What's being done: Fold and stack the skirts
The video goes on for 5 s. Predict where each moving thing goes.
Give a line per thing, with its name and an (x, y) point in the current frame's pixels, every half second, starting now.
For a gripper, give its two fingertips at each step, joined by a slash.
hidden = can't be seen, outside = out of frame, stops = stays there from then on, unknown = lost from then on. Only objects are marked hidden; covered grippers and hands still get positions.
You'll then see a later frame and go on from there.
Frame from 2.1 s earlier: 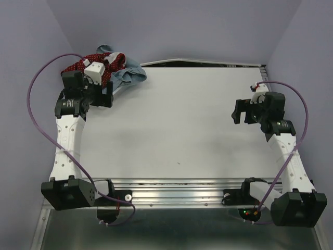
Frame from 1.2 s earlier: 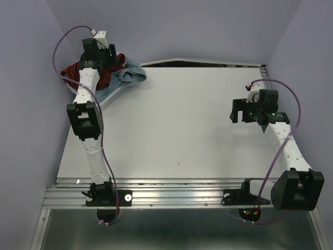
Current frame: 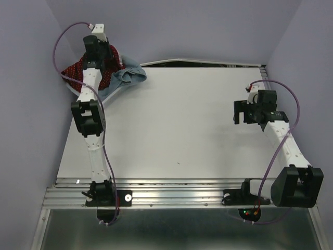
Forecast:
red polka-dot skirt: (95, 70) (111, 56) (135, 89) (139, 99) (139, 99) (139, 99) (174, 107) (204, 115) (198, 102) (189, 69) (183, 109)
robot's left gripper: (110, 48)/(110, 48) (100, 9)/(100, 9) (161, 87)/(161, 87) (164, 94)/(164, 94) (163, 93)/(163, 93) (161, 90)/(161, 90) (147, 102)/(147, 102) (156, 123)/(156, 123) (145, 65)/(145, 65) (149, 88)/(149, 88) (179, 129)/(179, 147)
robot's right gripper: (234, 118)/(252, 116) (230, 115)/(247, 112) (221, 113)/(233, 108) (186, 120)/(193, 116) (167, 103)/(175, 102) (162, 99)/(162, 99) (219, 60)/(219, 60) (226, 99)/(226, 99) (223, 56)/(223, 56) (225, 66)/(225, 66) (236, 117)/(249, 107)

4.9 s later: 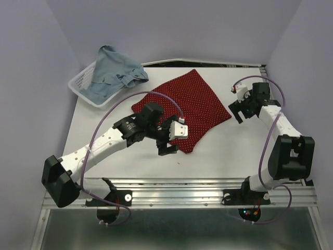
red polka-dot skirt: (183, 109) (184, 108) (185, 106) (187, 105) (186, 105) (186, 105) (184, 105) (179, 104) stops
robot's left gripper: (177, 133)/(177, 151) (150, 108)/(154, 112) (146, 119)/(149, 122) (161, 126)/(165, 134) (132, 117)/(137, 126) (133, 116)/(136, 126) (143, 119)/(144, 128) (163, 131)/(166, 143) (178, 138)/(182, 148) (179, 142)/(183, 151) (182, 139)/(185, 145)
robot's right gripper: (236, 118)/(249, 108) (216, 114)/(223, 111) (217, 112)/(224, 110) (220, 102)/(228, 98) (200, 149)/(205, 141) (199, 140)/(201, 138) (181, 136)/(181, 136) (211, 113)/(220, 108) (229, 125)/(236, 122) (224, 119)/(231, 115) (224, 116)/(229, 114)

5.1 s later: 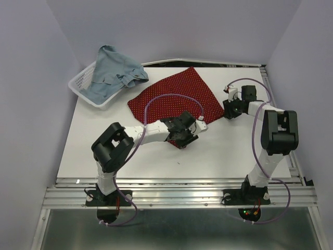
red polka-dot skirt: (177, 104) (177, 104) (178, 104) (180, 106) (183, 112) (183, 114) (183, 114) (183, 114) (183, 114) (185, 109) (188, 107)
robot's left gripper: (182, 139)/(186, 146) (182, 143)/(182, 143) (169, 126)/(169, 126) (170, 144)/(170, 153) (168, 149)/(168, 160) (160, 143)/(159, 155) (159, 148)/(157, 160) (159, 148)/(157, 161) (167, 147)/(164, 159) (167, 151)/(167, 151) (170, 121)/(170, 121)
robot's right gripper: (224, 115)/(228, 113) (226, 114)/(226, 114) (229, 107)/(229, 107) (229, 118)/(229, 118) (228, 136)/(230, 135) (234, 140)/(240, 129) (231, 139)/(231, 129) (224, 143)/(224, 137) (224, 140)/(224, 140) (226, 136)/(226, 136) (237, 105)/(237, 105)

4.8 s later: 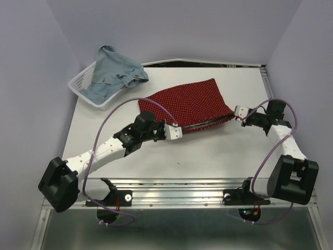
red polka-dot skirt: (186, 106) (191, 108) (198, 123) (197, 141) (196, 137) (195, 134) (195, 131) (197, 124) (190, 124) (190, 124) (190, 130)
robot's left gripper: (170, 129)/(170, 129) (165, 117)/(165, 117) (148, 103)/(148, 103) (148, 114)/(148, 114) (152, 84)/(160, 90) (149, 96)/(158, 105) (153, 129)/(156, 136) (171, 153)/(171, 159) (178, 121)/(181, 128) (148, 127)/(152, 133) (154, 149)/(156, 154)
robot's right gripper: (234, 112)/(234, 112) (242, 101)/(242, 101) (260, 81)/(260, 81) (259, 89)/(259, 89) (226, 88)/(236, 80) (227, 97)/(233, 93) (226, 124)/(231, 121) (219, 103)/(223, 100) (205, 94)/(211, 90) (204, 129)/(210, 126) (208, 128)/(212, 124)

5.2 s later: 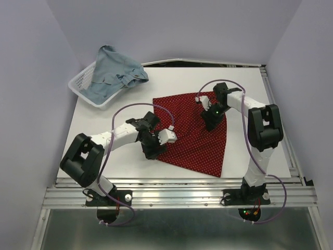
robot's left gripper: (152, 149)/(155, 159) (155, 89)/(162, 100) (152, 90)/(160, 97) (151, 96)/(156, 101) (155, 99)/(155, 99) (154, 95)/(154, 95) (147, 99)/(147, 99) (148, 143)/(148, 143) (149, 136)/(150, 146) (151, 139)/(151, 149) (150, 144)/(150, 144)
robot's right gripper: (208, 131)/(212, 126) (213, 85)/(220, 77) (211, 94)/(216, 89) (213, 95)/(216, 90) (215, 92)/(215, 92) (216, 88)/(216, 88) (222, 87)/(222, 87) (217, 135)/(217, 135) (216, 140)/(218, 134) (215, 144)/(217, 135) (216, 139)/(216, 139)

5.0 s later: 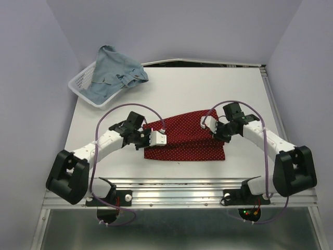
red polka-dot skirt: (187, 138) (188, 142) (188, 144) (187, 146) (187, 146) (186, 144) (181, 136) (176, 126) stops
robot's left gripper: (150, 144)/(150, 144) (153, 151)/(153, 151) (149, 154)/(149, 154) (150, 149)/(150, 149) (152, 154)/(150, 166) (156, 145)/(157, 149) (153, 150)/(154, 152) (173, 138)/(175, 142) (178, 138)/(180, 141) (178, 142)/(181, 146) (180, 145)/(180, 145)
robot's right gripper: (216, 139)/(216, 139) (217, 151)/(217, 151) (221, 152)/(221, 152) (222, 146)/(222, 146) (221, 157)/(222, 144) (207, 146)/(211, 139) (194, 118)/(198, 113) (196, 102)/(203, 99) (193, 135)/(197, 138) (190, 136)/(193, 138) (189, 140)/(189, 140)

